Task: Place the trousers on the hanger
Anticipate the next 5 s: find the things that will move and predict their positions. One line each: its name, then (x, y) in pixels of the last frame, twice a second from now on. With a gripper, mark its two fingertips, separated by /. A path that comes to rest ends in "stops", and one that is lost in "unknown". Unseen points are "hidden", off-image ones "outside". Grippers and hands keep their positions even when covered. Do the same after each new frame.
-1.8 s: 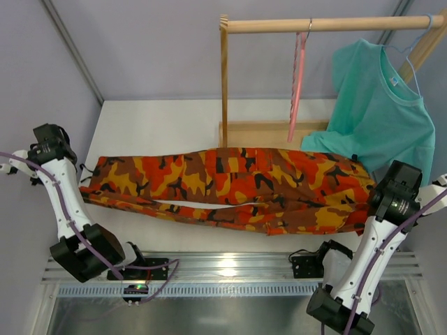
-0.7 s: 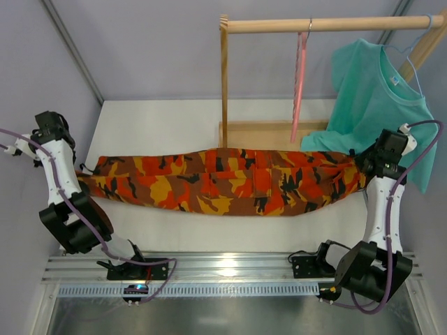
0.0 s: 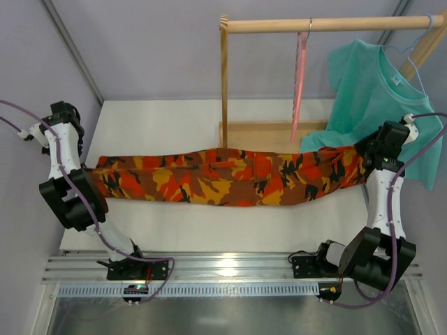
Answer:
robot's left gripper: (68, 169)/(68, 169) (72, 174)/(72, 174) (80, 165)/(80, 165) (86, 155)/(86, 154) (92, 159)/(99, 147) (102, 177)/(111, 164) (100, 187)/(106, 177) (98, 191)/(103, 184) (94, 187)/(94, 187) (92, 192)/(98, 183) (106, 188)/(108, 185)
robot's right gripper: (361, 143)/(361, 143) (358, 142)/(358, 142) (351, 138)/(351, 138) (348, 135)/(348, 135) (337, 125)/(345, 133) (327, 141)/(336, 150) (321, 148)/(328, 156) (320, 147)/(327, 155) (320, 146)/(327, 155) (317, 145)/(324, 154) (316, 145)/(324, 153)

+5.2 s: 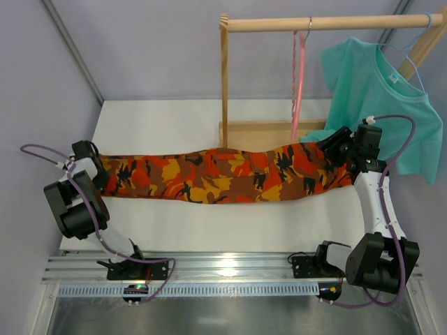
pink hanger: (298, 80) (298, 80) (299, 80) (299, 80) (300, 80) (285, 77) (288, 75) (297, 72) (307, 75) (301, 76) (291, 78)
robot's left gripper: (105, 186)/(105, 186) (98, 184)/(98, 184) (92, 179)/(92, 179) (100, 161)/(100, 161) (100, 173)/(103, 170) (102, 192)/(108, 186) (109, 191)/(115, 181) (112, 195)/(117, 184) (109, 196)/(114, 184) (103, 195)/(108, 184) (102, 190)/(106, 180)
robot's right gripper: (316, 145)/(324, 153) (315, 147)/(322, 155) (314, 148)/(321, 156) (314, 148)/(321, 156) (310, 149)/(317, 156) (246, 165)/(255, 164) (195, 186)/(204, 177) (158, 196)/(164, 185) (164, 196)/(167, 190) (171, 177)/(171, 177) (177, 179)/(177, 179)

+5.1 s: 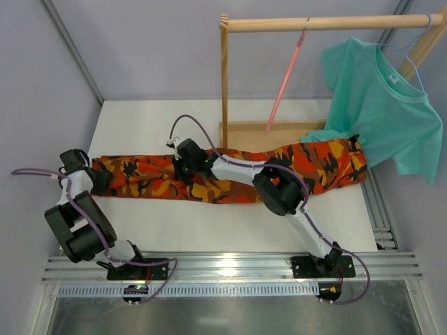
pink hanger: (288, 78) (296, 75) (304, 72) (307, 73) (304, 77) (297, 78) (291, 77) (290, 76) (294, 79) (298, 80) (302, 79)
robot's left gripper: (106, 189)/(108, 182) (116, 190)/(116, 190) (121, 184)/(121, 184) (118, 178)/(118, 178) (118, 171)/(118, 171) (121, 171)/(121, 171) (121, 169)/(121, 169) (118, 165)/(118, 165) (114, 170)/(116, 167) (104, 173)/(107, 168) (107, 178)/(110, 172)
robot's right gripper: (176, 179)/(176, 179) (178, 174)/(178, 174) (178, 175)/(178, 175) (177, 175)/(177, 175) (176, 179)/(177, 179) (165, 179)/(171, 175) (168, 176)/(171, 174) (163, 183)/(163, 183) stops

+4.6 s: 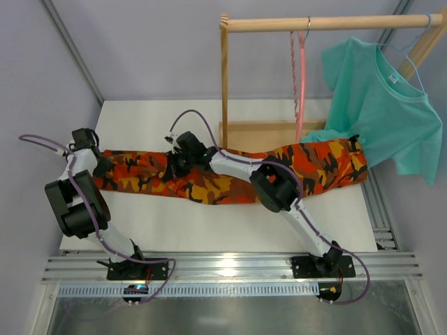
pink hanger: (300, 80) (302, 78) (306, 75) (308, 73) (307, 72) (307, 73) (308, 73) (307, 74) (307, 74) (307, 75) (315, 73)
robot's left gripper: (104, 175)/(107, 171) (108, 178)/(111, 173) (109, 174)/(109, 174) (104, 177)/(104, 177) (103, 173)/(106, 168) (107, 175)/(110, 169) (107, 173)/(107, 173) (97, 178)/(97, 178) (92, 185)/(92, 185) (93, 187)/(93, 187) (99, 193)/(99, 193)
robot's right gripper: (164, 181)/(164, 181) (165, 182)/(165, 182) (166, 182)/(166, 182) (166, 183)/(166, 183) (168, 185)/(168, 185) (169, 186)/(169, 186) (169, 186)/(170, 186) (168, 183)/(175, 182) (184, 185)/(191, 184) (218, 181)/(226, 182) (284, 178)/(293, 185)

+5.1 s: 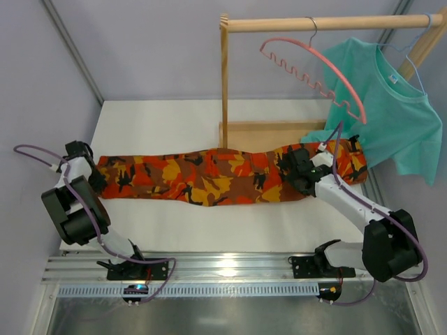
pink hanger: (318, 73) (302, 75) (301, 80) (293, 74) (296, 77) (308, 76) (307, 74) (306, 74) (307, 75) (303, 78) (297, 79)
robot's left gripper: (99, 194)/(99, 194) (99, 195)/(99, 195) (94, 195)/(94, 195) (91, 195)/(91, 195) (95, 197)/(100, 189) (97, 192)/(97, 192) (97, 192)/(97, 192) (96, 194)/(96, 194) (93, 197)/(93, 197) stops
robot's right gripper: (293, 179)/(302, 187) (322, 177)/(332, 190) (328, 185)/(328, 185) (331, 185)/(331, 185) (324, 176)/(329, 183) (324, 175)/(334, 189) (337, 174)/(349, 192) (340, 184)/(340, 184) (345, 200)/(345, 200) (352, 200)/(352, 200) (353, 203)/(353, 203)

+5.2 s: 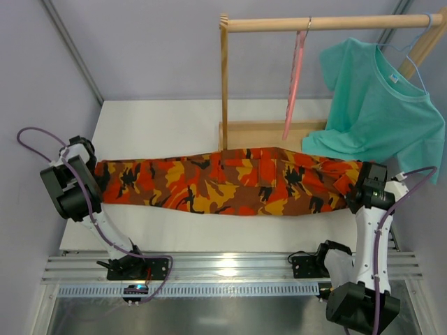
orange camouflage trousers: (237, 184) (242, 202) (244, 208) stops
pink hanger: (295, 79) (292, 78) (293, 77) (292, 78) (287, 78) (282, 77) (303, 77) (308, 75) (309, 75) (296, 78) (286, 79)
robot's left gripper: (90, 199)/(90, 199) (87, 206)/(87, 206) (81, 200)/(87, 194) (108, 174)/(116, 164) (133, 176)/(140, 165) (150, 182)/(156, 171) (149, 179)/(155, 169) (151, 183)/(157, 171) (134, 188)/(137, 175) (114, 194)/(115, 190) (112, 193)/(112, 193)
robot's right gripper: (354, 206)/(354, 206) (359, 215)/(360, 218) (346, 181)/(354, 194) (296, 174)/(307, 180) (252, 192)/(261, 190) (208, 195)/(215, 189) (195, 182)/(203, 174) (221, 184)/(226, 176) (232, 189)/(237, 181) (240, 195)/(246, 188) (242, 193)/(245, 189)

